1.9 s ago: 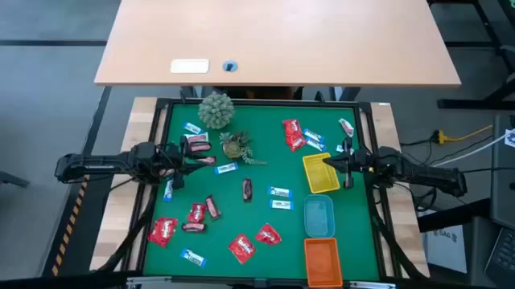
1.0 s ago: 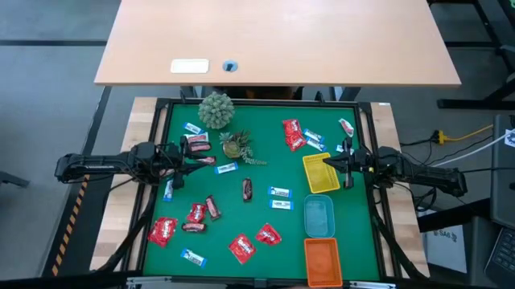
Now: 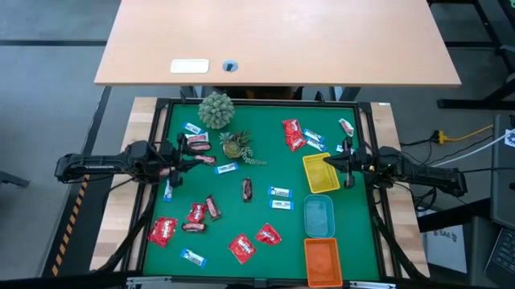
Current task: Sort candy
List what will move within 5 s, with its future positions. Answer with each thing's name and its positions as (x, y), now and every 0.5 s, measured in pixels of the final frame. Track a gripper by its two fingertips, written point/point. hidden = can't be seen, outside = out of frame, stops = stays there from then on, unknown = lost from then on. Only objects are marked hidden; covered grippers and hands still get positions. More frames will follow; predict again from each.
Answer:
robot's left gripper: (204, 154)/(204, 160) (192, 133)/(192, 140) (219, 132)/(220, 139) (224, 133)/(226, 139) (218, 127)/(222, 133) (212, 144)/(216, 153) (211, 153)/(214, 163) (209, 157)/(212, 166) (211, 162)/(212, 166) (225, 169)/(226, 173) (256, 164)/(257, 168)
robot's right gripper: (324, 160)/(324, 159) (330, 154)/(330, 154) stops

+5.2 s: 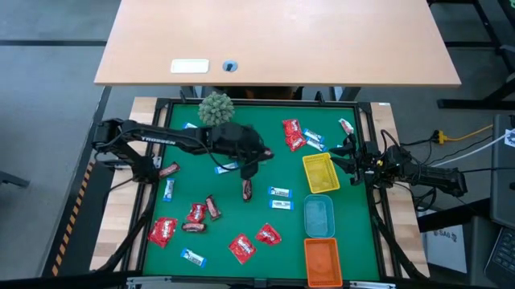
brown wrapped candy bar: (266, 153) (291, 148) (310, 156) (316, 165) (314, 170) (316, 173) stops
robot's left gripper: (272, 152)/(273, 157) (296, 145)/(296, 151) (319, 155)/(320, 160) (321, 161)/(323, 167) (320, 156)/(323, 167) (319, 167)/(319, 177) (292, 181)/(293, 190) (283, 185)/(282, 195) (283, 188)/(281, 198) (282, 185)/(280, 195) (278, 185)/(277, 195)
robot's right gripper: (331, 158)/(329, 150) (331, 157)/(330, 149) (332, 156)/(331, 149) (337, 154)/(336, 146) (338, 153)/(336, 145) (340, 152)/(338, 145) (340, 154)/(338, 146) (337, 155)/(336, 147) stops

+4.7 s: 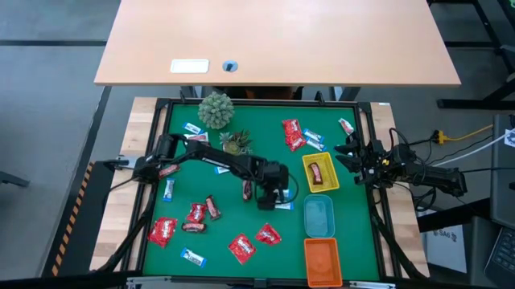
blue and white candy packet: (279, 192) (279, 192) (279, 192) (279, 192) (281, 191) (297, 192) (316, 193) (316, 206) (316, 217) stops
robot's left gripper: (279, 186)/(278, 196) (278, 187)/(276, 197) (275, 187)/(273, 197) (275, 189)/(274, 196) (275, 190)/(274, 195) (286, 188)/(285, 194) (309, 190)/(308, 197) (320, 208)/(319, 215) (320, 202)/(318, 213) (299, 198)/(298, 207) (283, 199)/(281, 209)
robot's right gripper: (336, 156)/(334, 148) (335, 156)/(333, 149) (333, 157)/(332, 149) (333, 157)/(332, 150) (333, 157)/(332, 149) (334, 157)/(333, 149) (345, 152)/(343, 144) stops

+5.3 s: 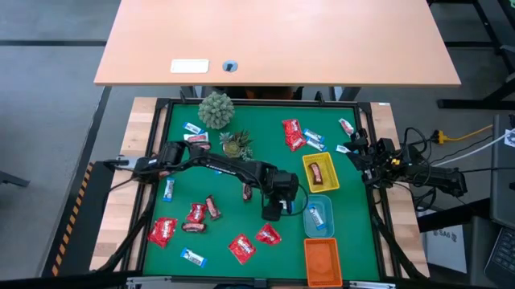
blue and white candy packet: (282, 205) (282, 206) (282, 206) (282, 206) (282, 206) (282, 206) (282, 206) (282, 206) (301, 203) (316, 203) (316, 214)
robot's left gripper: (284, 198)/(282, 208) (283, 199)/(281, 209) (282, 201)/(280, 211) (282, 200)/(280, 210) (282, 201)/(281, 210) (282, 201)/(281, 207) (282, 203)/(282, 207) (283, 203)/(282, 207) (296, 199)/(295, 203) (317, 199)/(316, 203) (320, 206)/(319, 212)

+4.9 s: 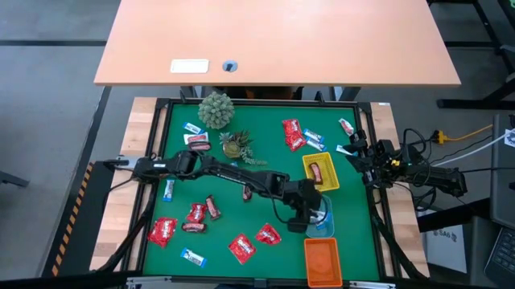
robot's left gripper: (318, 210)/(317, 215) (320, 200)/(319, 211) (321, 178)/(319, 188) (306, 153)/(303, 161) (289, 157)/(287, 164) (289, 153)/(288, 159) (295, 157)/(294, 164) (287, 146)/(286, 153) (267, 141)/(267, 147) stops
robot's right gripper: (346, 155)/(344, 147) (346, 155)/(344, 147) (347, 136)/(348, 129) (328, 132)/(332, 125) (325, 129)/(330, 124) (332, 117)/(338, 114) (336, 119)/(343, 116) (337, 120)/(343, 117) (341, 113)/(348, 110) (340, 120)/(345, 116) (342, 123)/(347, 118)

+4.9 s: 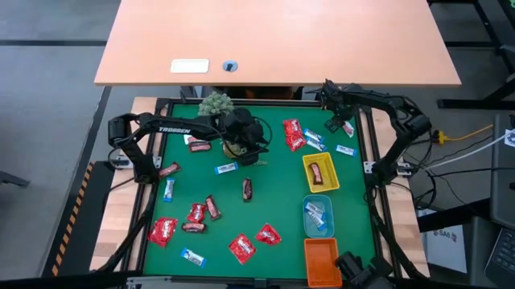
silver and red candy bar: (347, 127) (347, 127) (346, 128) (345, 131) (343, 138) (338, 142) (330, 157) (320, 165) stops
robot's right gripper: (342, 123)/(347, 118) (343, 124)/(347, 119) (343, 122)/(343, 122) (342, 128)/(342, 128) (339, 134)/(339, 134) (335, 134)/(335, 134) (323, 153)/(323, 153) (320, 162)/(322, 158) (328, 148)/(332, 141) (339, 144)/(344, 139) (341, 151)/(346, 145)

